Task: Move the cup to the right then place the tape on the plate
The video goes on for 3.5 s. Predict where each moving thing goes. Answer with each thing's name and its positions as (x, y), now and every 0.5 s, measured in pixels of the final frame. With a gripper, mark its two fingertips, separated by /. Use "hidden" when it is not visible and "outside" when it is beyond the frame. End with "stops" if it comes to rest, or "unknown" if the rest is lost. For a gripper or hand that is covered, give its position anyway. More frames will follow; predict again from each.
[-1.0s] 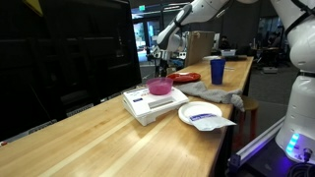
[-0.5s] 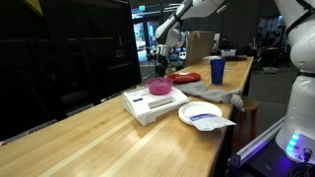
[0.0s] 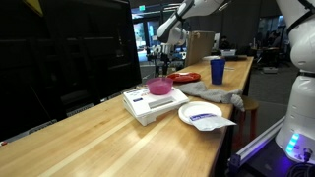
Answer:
small tape roll: (164, 78) (168, 76) (173, 75) (178, 75) (182, 77) stops
gripper: (164, 79)/(164, 80) (169, 78)/(168, 79) (173, 74)/(171, 75) (181, 74)/(179, 76) (184, 77)/(182, 79) (185, 77)/(183, 80) (178, 74)/(175, 78) (165, 63)/(164, 66)

